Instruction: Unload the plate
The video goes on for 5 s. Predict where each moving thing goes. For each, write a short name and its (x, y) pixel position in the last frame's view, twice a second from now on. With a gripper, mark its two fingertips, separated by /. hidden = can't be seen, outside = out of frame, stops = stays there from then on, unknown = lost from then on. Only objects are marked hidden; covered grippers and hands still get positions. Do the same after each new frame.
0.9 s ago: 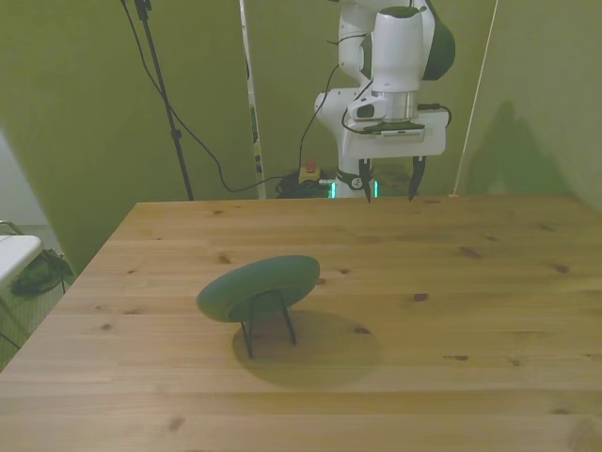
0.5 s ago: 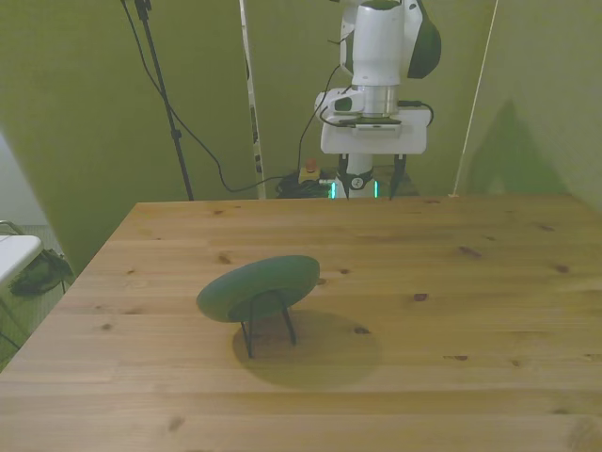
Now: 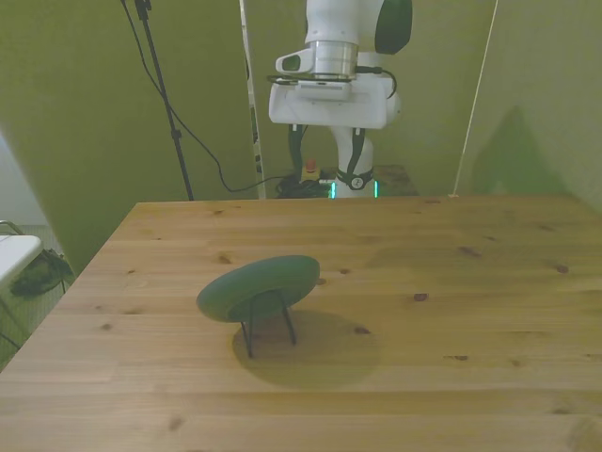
green plate: (259, 288) (259, 288) (259, 288) (259, 288) (259, 289) (260, 289) (260, 290) (256, 291) (252, 291) (310, 275) (368, 260)
black wire plate stand: (263, 319) (263, 319) (263, 319) (263, 319) (264, 320) (265, 320) (264, 322) (259, 329) (253, 335) stops
gripper: (305, 178)/(348, 181) (277, 177)/(326, 182) (268, 200)/(322, 201) (260, 249)/(317, 253) (280, 263)/(337, 265) (284, 275)/(330, 277) (299, 278)/(322, 280) (310, 276)/(313, 276) (313, 261)/(313, 261) (347, 192)/(347, 192) (429, 195)/(429, 195)

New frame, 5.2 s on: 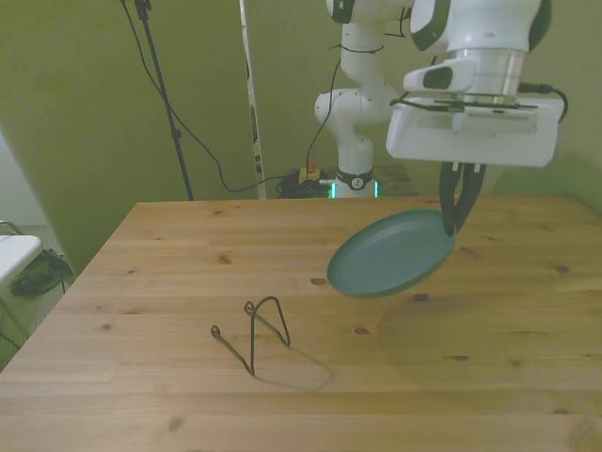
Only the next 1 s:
green plate: (391, 253) (383, 289) (374, 324)
gripper: (448, 222)/(448, 222) (449, 302)/(449, 302) (433, 324)/(433, 324)

